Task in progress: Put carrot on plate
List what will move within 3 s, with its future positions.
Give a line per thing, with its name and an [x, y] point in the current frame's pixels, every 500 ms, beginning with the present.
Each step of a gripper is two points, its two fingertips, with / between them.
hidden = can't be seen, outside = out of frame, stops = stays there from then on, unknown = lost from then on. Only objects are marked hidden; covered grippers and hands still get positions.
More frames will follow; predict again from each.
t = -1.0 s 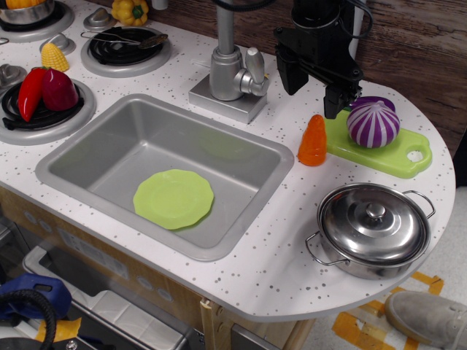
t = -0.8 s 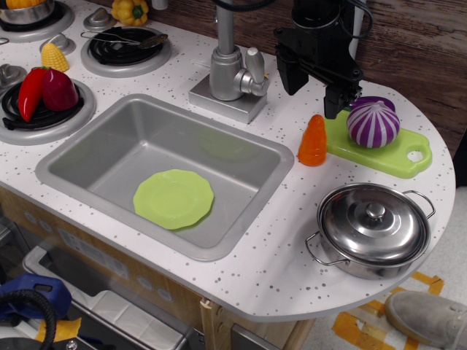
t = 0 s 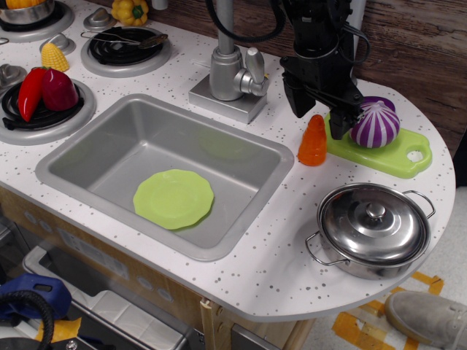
orange toy carrot: [313, 142] [312, 143] [286, 112] [225, 142] [184, 167] [174, 185] [174, 190]
black robot gripper: [301, 115]/[338, 138] [303, 125]/[328, 139] [283, 97]/[304, 109] [221, 126]/[240, 140] [179, 151]/[197, 166] [168, 171]/[185, 184] [162, 170]/[185, 192]

